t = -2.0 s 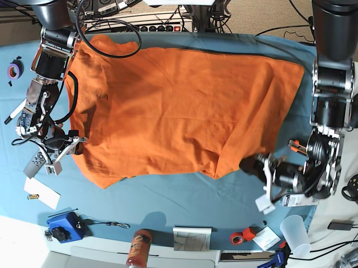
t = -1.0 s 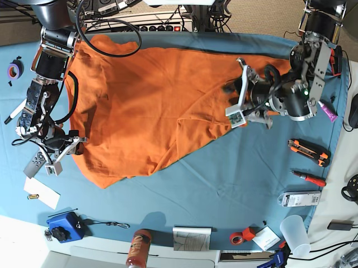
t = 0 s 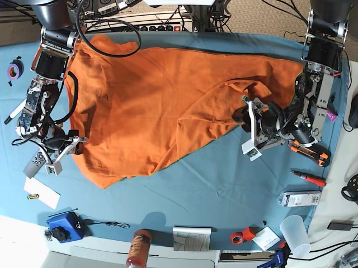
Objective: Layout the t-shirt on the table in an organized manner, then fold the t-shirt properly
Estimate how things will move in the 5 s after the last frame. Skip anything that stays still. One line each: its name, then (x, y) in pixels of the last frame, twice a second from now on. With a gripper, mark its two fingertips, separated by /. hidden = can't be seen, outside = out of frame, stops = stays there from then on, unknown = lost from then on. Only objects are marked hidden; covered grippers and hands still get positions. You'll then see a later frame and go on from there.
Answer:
orange t-shirt: (159, 102) (159, 103) (170, 110) (181, 118) (187, 123) (192, 128) (194, 129) (194, 129) (195, 128) (196, 126) (198, 125)
robot's left gripper: (241, 129)/(233, 121) (236, 128)/(235, 126) (255, 178)/(254, 177) (278, 214)/(277, 213) (291, 220)/(290, 220) (298, 219)/(287, 217) (300, 237)/(289, 232) (342, 183)/(332, 180) (348, 165)/(337, 161) stops
robot's right gripper: (84, 146)/(76, 146) (84, 146)/(76, 146) (84, 145)/(76, 145) (84, 145)/(76, 145) (85, 142)/(77, 142) (85, 143)/(77, 143) (84, 158)/(76, 159) (70, 175)/(62, 173) (93, 157)/(85, 156) (99, 150)/(97, 150) (102, 125)/(101, 126)

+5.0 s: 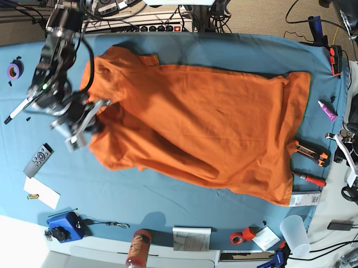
orange t-shirt: (198, 125) (204, 123) (205, 123) (205, 123) (205, 123) (200, 125) (186, 131) (178, 136) (177, 139) (177, 142) (176, 144)
robot's left gripper: (347, 167)/(336, 164) (347, 168)/(336, 164) (347, 169)/(336, 165) (347, 170)/(336, 166) (332, 168)/(321, 165) (334, 167)/(323, 164) (327, 152)/(316, 149) (325, 146)/(314, 143) stops
robot's right gripper: (102, 125)/(101, 126) (134, 86)/(130, 89) (108, 127)/(96, 134) (104, 132)/(95, 131) (127, 131)/(118, 132) (109, 143)/(108, 144) (84, 215)/(84, 216) (90, 208)/(89, 207) (87, 234)/(79, 233) (86, 221)/(79, 220) (90, 220)/(82, 220)

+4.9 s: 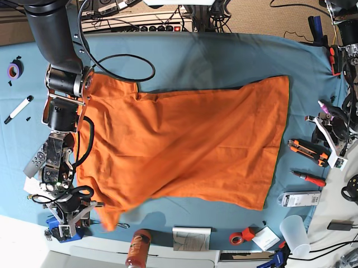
robot's left gripper: (325, 148)/(314, 145) (325, 151)/(314, 148) (294, 185)/(283, 179) (285, 171)/(274, 166) (343, 122)/(331, 120) outside/(350, 109) outside/(349, 109) outside/(349, 110) outside/(348, 108) outside/(348, 108) (350, 111)/(339, 110)
robot's right gripper: (90, 219)/(83, 219) (97, 202)/(85, 202) (75, 165)/(63, 166) (63, 132)/(53, 132) (87, 93)/(80, 93) (95, 84)/(88, 83) (82, 95)/(81, 95) (85, 95)/(78, 95) (64, 89)/(58, 88) (95, 84)/(89, 83) (92, 93)/(85, 92)

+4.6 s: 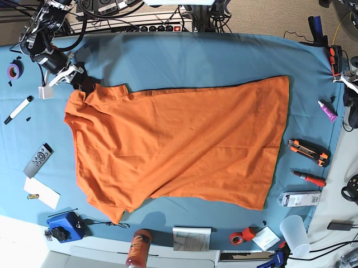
orange t-shirt: (176, 145) (176, 145) (176, 145) (176, 145) (176, 145) (175, 145) (176, 132) (180, 117) (181, 124) (180, 136) (178, 141)
robot's left gripper: outside/(348, 108) (339, 108)/(328, 107) (305, 96)/(296, 97) (295, 90)/(289, 94) (275, 88)/(268, 90) (265, 88)/(264, 88) (281, 79)/(281, 79) (285, 58)/(284, 58) (288, 83)/(288, 83) (296, 102)/(295, 102) (285, 131)/(284, 131)
robot's right gripper: (95, 86)/(89, 85) (92, 92)/(85, 91) (92, 93)/(84, 92) (88, 93)/(81, 93) (87, 97)/(80, 96) (86, 92)/(85, 92) (75, 75)/(74, 74) (70, 71)/(70, 71) (68, 84)/(67, 84) (78, 105)/(77, 105) (74, 118)/(72, 118)

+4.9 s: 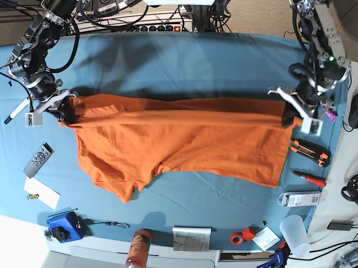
orange t-shirt: (178, 141) (178, 141) (178, 142) (178, 142) (178, 142) (178, 142) (178, 142) (178, 142) (178, 142) (174, 139) (168, 122)
robot's left gripper: (289, 127)/(288, 127) (281, 140)/(280, 140) (281, 141)/(268, 139) (290, 147)/(276, 146) (330, 111)/(317, 112) (336, 105)/(324, 107) (328, 111)/(315, 113) (310, 122)/(297, 124) (289, 121)/(279, 125) (286, 112)/(285, 112) (289, 93)/(288, 94)
robot's right gripper: (75, 117)/(74, 117) (76, 127)/(75, 127) (90, 130)/(83, 129) (62, 142)/(56, 140) (51, 106)/(42, 105) (79, 106)/(71, 103) (85, 113)/(77, 110) (86, 113)/(77, 110) (86, 112)/(78, 109) (77, 108)/(76, 107) (58, 93)/(57, 93)

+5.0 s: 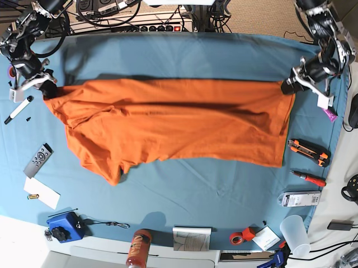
orange t-shirt: (168, 122) (168, 116) (168, 116) (168, 116) (168, 116) (169, 116) (171, 114) (174, 113) stops
robot's left gripper: (289, 93)/(288, 94) (290, 85)/(286, 86) (312, 98)/(301, 98) (330, 116)/(317, 116) (323, 116)/(309, 116) stops
robot's right gripper: (58, 93)/(57, 93) (58, 88)/(56, 88) (36, 97)/(32, 95) (44, 133)/(36, 133) (85, 168)/(75, 170) (96, 152)/(95, 152) (90, 150)/(89, 151) (101, 113)/(90, 119) (91, 143)/(80, 147) (103, 142)/(93, 142) (102, 145)/(101, 145)

